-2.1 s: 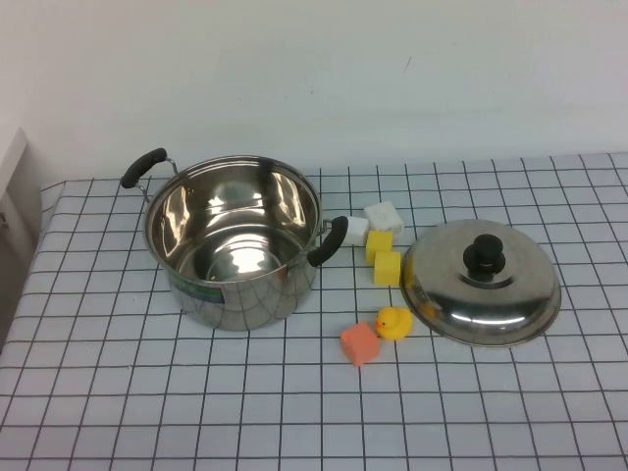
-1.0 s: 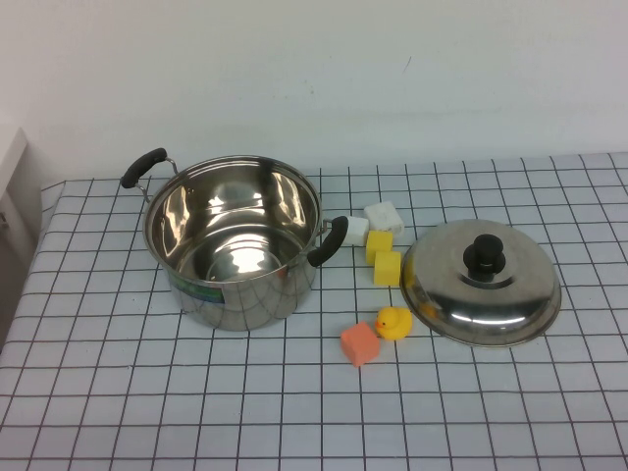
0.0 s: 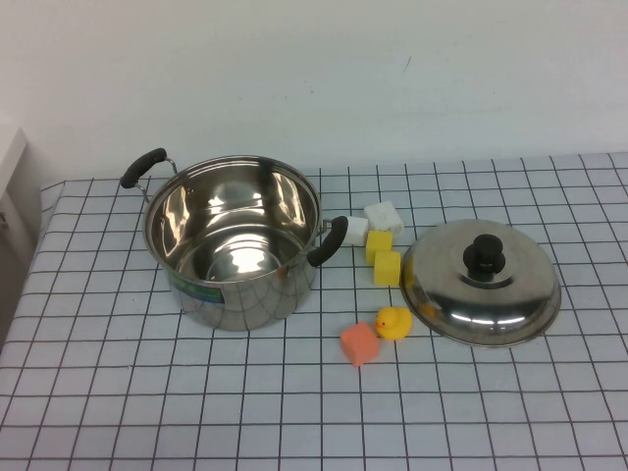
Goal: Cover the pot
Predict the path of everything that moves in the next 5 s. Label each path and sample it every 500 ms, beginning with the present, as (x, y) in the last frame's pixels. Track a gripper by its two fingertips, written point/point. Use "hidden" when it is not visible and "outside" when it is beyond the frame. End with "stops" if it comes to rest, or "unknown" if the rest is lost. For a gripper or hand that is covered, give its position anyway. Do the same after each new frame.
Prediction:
steel pot lid with black knob: (481, 282) (481, 282) (481, 282) (481, 282) (481, 282) (419, 251) (341, 212) (264, 173) (238, 195) (233, 210) (228, 211)
robot's right gripper: outside outside (512, 177)/(558, 176) (476, 223)/(516, 220) (467, 247)/(503, 244) (496, 191)/(524, 189) (415, 64)/(447, 56) (241, 121)/(268, 109) (207, 151)/(232, 140) (209, 167)/(233, 156) (203, 169)/(227, 158)

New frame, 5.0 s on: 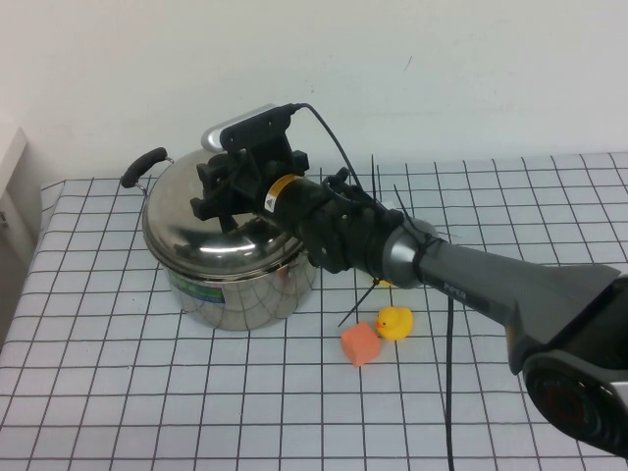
robot's right gripper: (203, 169)/(227, 158) (200, 173)/(225, 161) (202, 176)/(226, 165) (205, 176)/(229, 163) (205, 171)/(229, 159) (204, 179)/(234, 165) (195, 124)/(232, 107) (223, 38)/(226, 37) (382, 90)/(382, 90) (606, 261)/(606, 261) outside

